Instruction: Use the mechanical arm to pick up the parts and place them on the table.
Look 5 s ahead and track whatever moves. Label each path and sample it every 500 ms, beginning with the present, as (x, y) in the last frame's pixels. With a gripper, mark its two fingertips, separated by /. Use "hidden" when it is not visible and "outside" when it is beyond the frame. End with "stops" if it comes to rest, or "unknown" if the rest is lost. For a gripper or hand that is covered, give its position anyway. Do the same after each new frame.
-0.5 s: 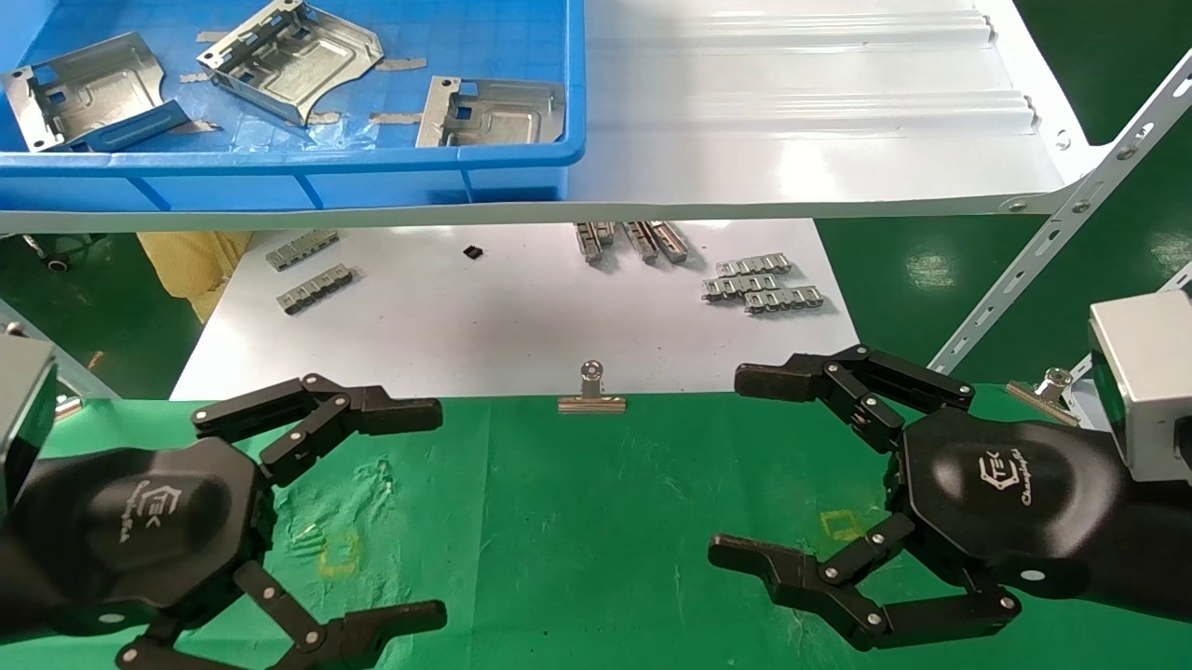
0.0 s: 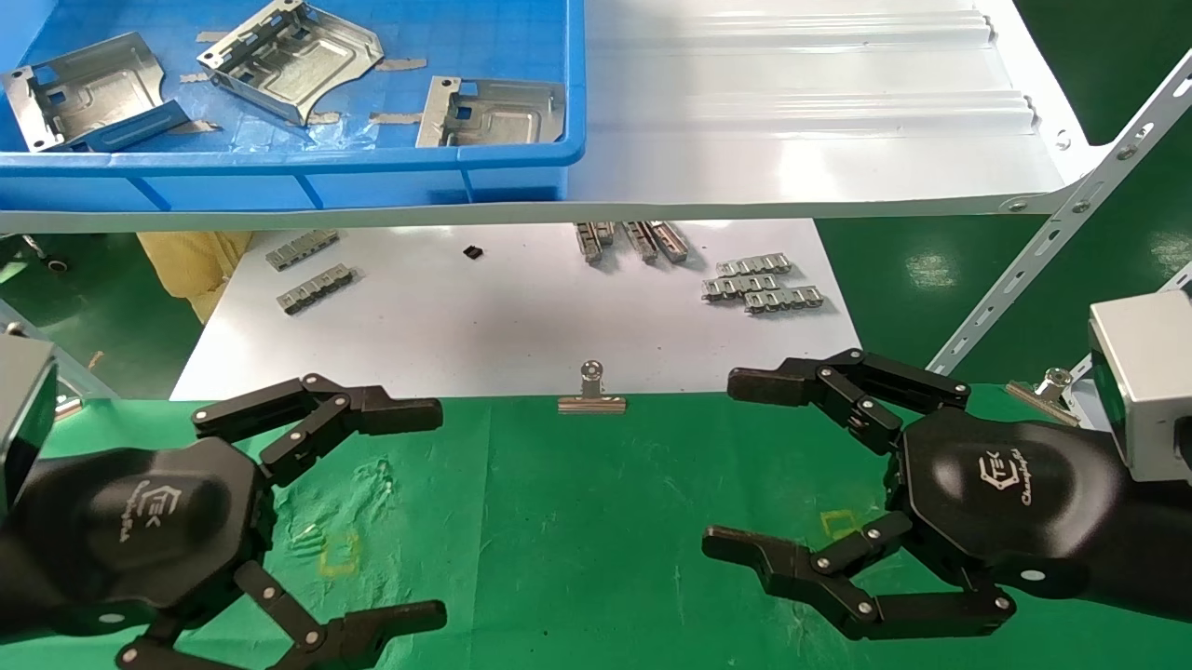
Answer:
stamped metal bracket: (292, 60) (292, 60) (292, 60) (292, 60) (292, 60) (296, 60) (314, 70) (354, 45) (390, 108) (377, 345) (339, 515)
robot's left gripper: (440, 589)/(435, 423) (439, 587)/(435, 422) (445, 298)/(411, 184) outside (308, 3)/outside (294, 38)/(235, 6) (293, 43)/(266, 27) outside (376, 10)/outside (379, 275)/(378, 258) (348, 457)/(349, 443)
robot's right gripper: (719, 540)/(732, 378) (704, 510)/(715, 395) (694, 469)/(699, 426) (694, 452)/(695, 442) (694, 453)/(695, 441) (695, 474)/(700, 422) (706, 515)/(717, 392) (720, 542)/(733, 377) stops

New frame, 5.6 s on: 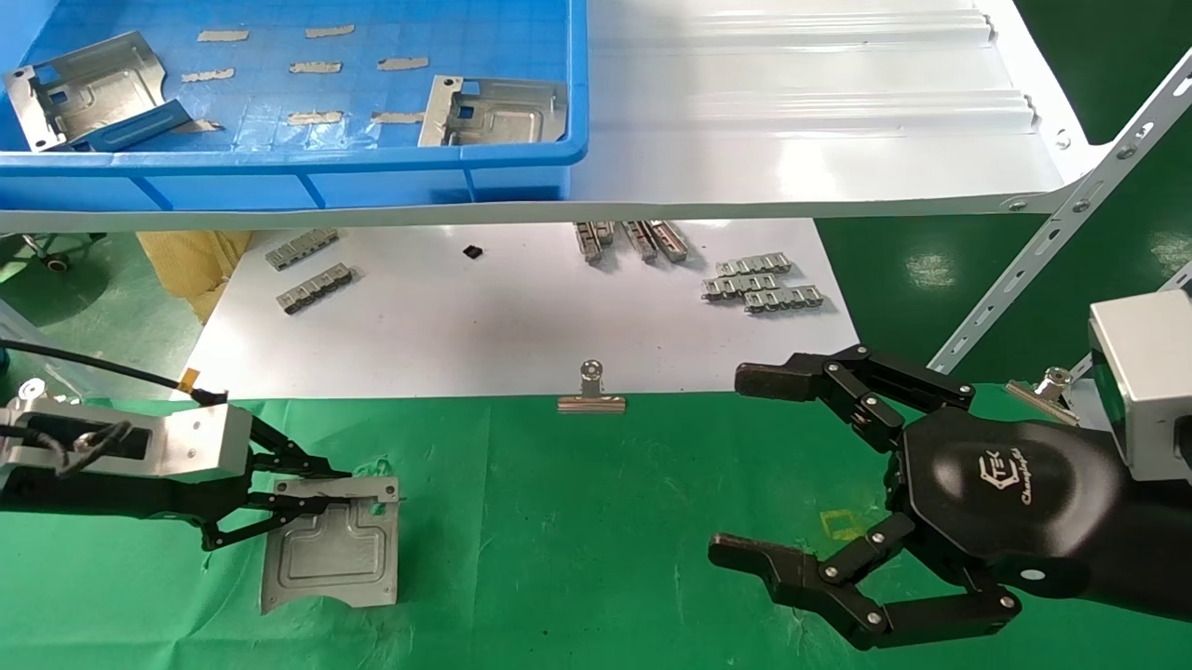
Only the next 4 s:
robot's left gripper: (339, 488)/(340, 475) (351, 461)/(350, 431) (356, 463)/(349, 400) (385, 474)/(374, 387) (416, 480)/(403, 380) (434, 502)/(421, 385) (440, 566)/(434, 413) (440, 603)/(437, 430) (440, 593)/(436, 426)

